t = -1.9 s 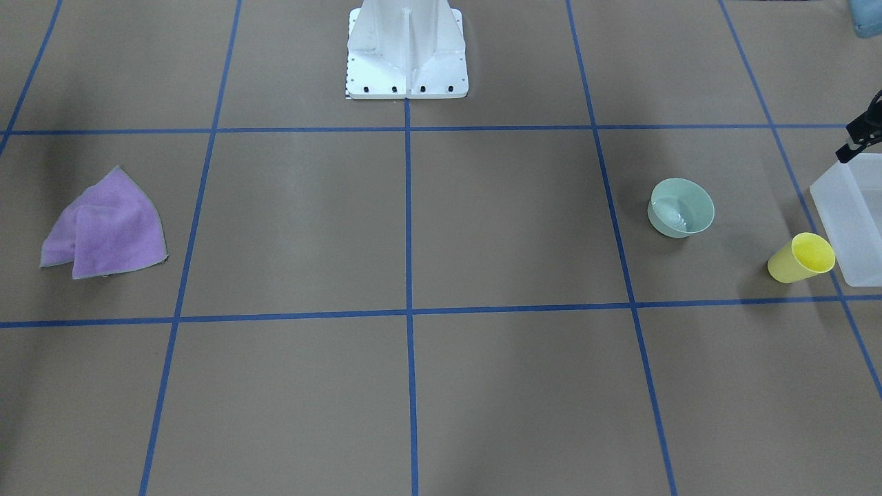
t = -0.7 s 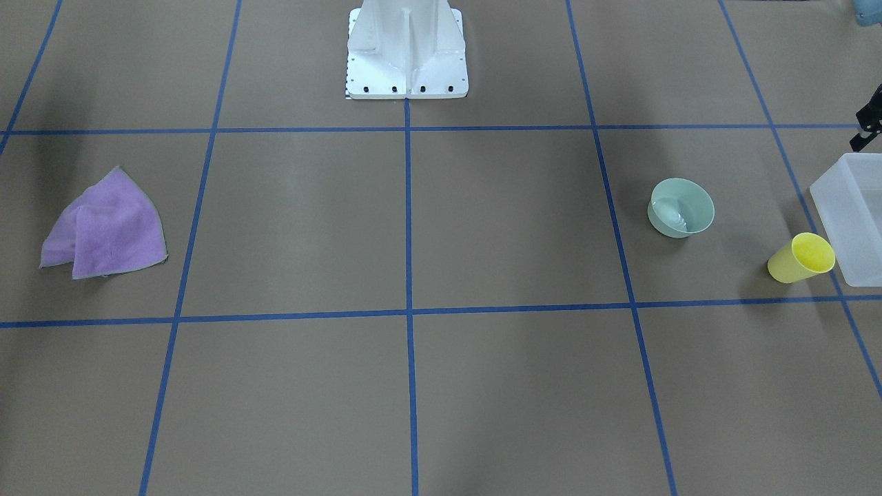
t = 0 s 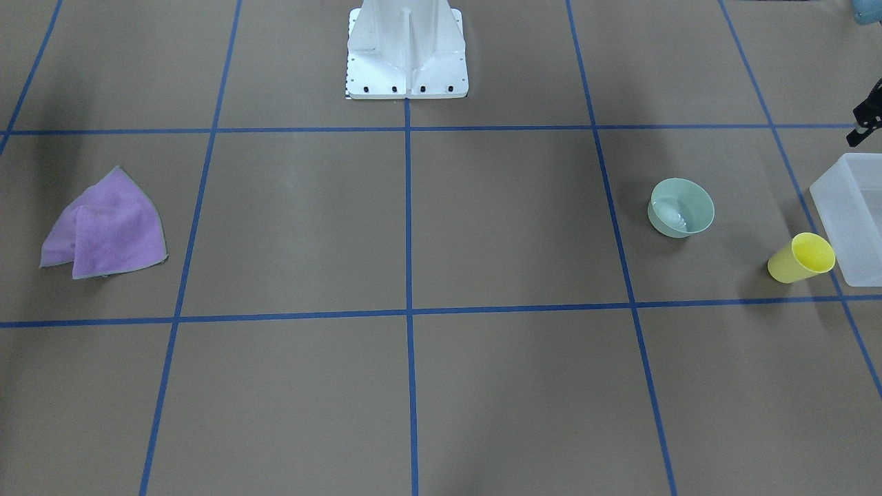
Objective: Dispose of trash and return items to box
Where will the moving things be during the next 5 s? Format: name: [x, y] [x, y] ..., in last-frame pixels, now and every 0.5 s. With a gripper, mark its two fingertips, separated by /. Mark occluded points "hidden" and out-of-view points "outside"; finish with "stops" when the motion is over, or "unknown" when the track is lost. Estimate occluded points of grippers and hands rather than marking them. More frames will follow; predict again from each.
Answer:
robot's left gripper: outside/[851, 145] outside/[850, 144] outside/[858, 177] outside/[847, 247] [864, 263]/[817, 259] [845, 265]/[809, 261] [829, 265]/[802, 262] [808, 263]/[807, 263] [857, 254]/[856, 254] outside outside

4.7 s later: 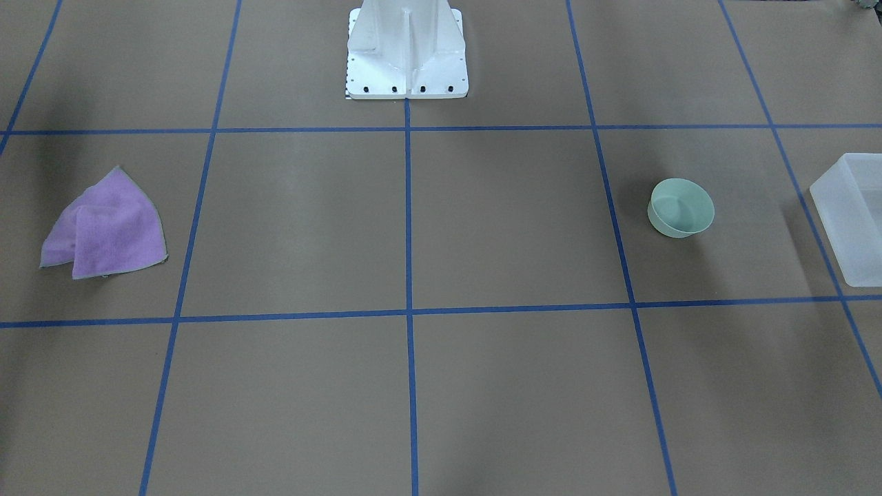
robot's left gripper: outside outside outside outside outside outside outside/[852, 231] [785, 229]/[742, 226] [732, 219]/[692, 216] [710, 218]/[698, 217] [708, 206]/[707, 206]

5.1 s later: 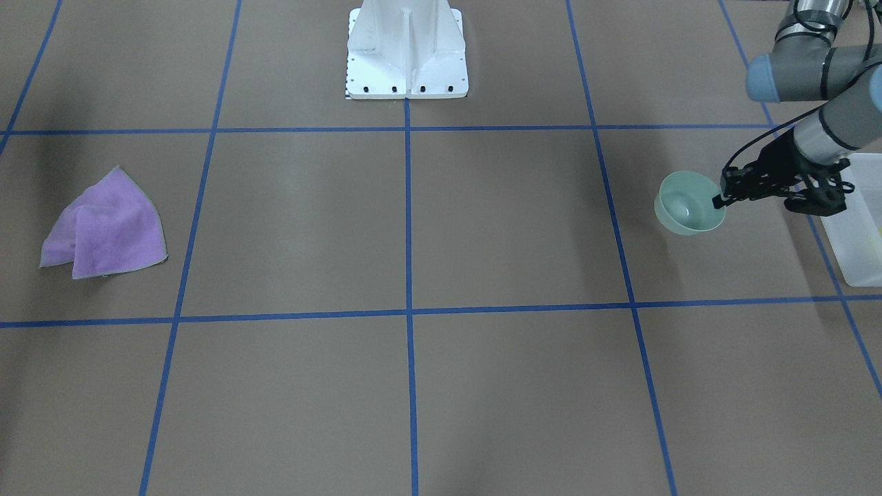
robot's left gripper: [715, 205]/[714, 205] [835, 207]/[834, 206] outside outside outside outside outside outside outside/[876, 189] outside/[875, 186] outside/[874, 179]
robot's right gripper: outside outside outside outside outside outside outside [35, 195]/outside [88, 218]/[39, 219] [92, 223]/[78, 223] [86, 217]/[85, 217]

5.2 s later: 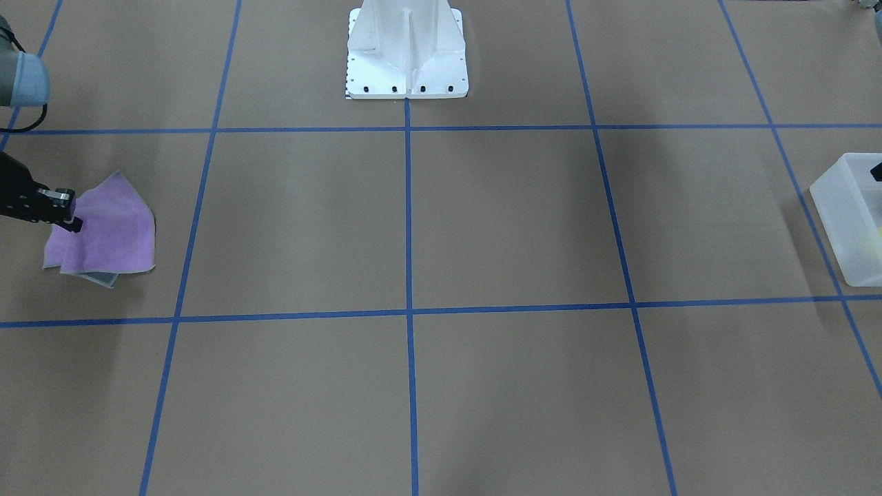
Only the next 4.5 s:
robot's left gripper: outside/[874, 179] outside/[873, 178] outside/[872, 179] outside/[871, 179] outside/[852, 179] outside/[838, 176] outside/[840, 170] stops
robot's right gripper: [62, 204]/[61, 204] outside outside outside outside outside outside outside stops

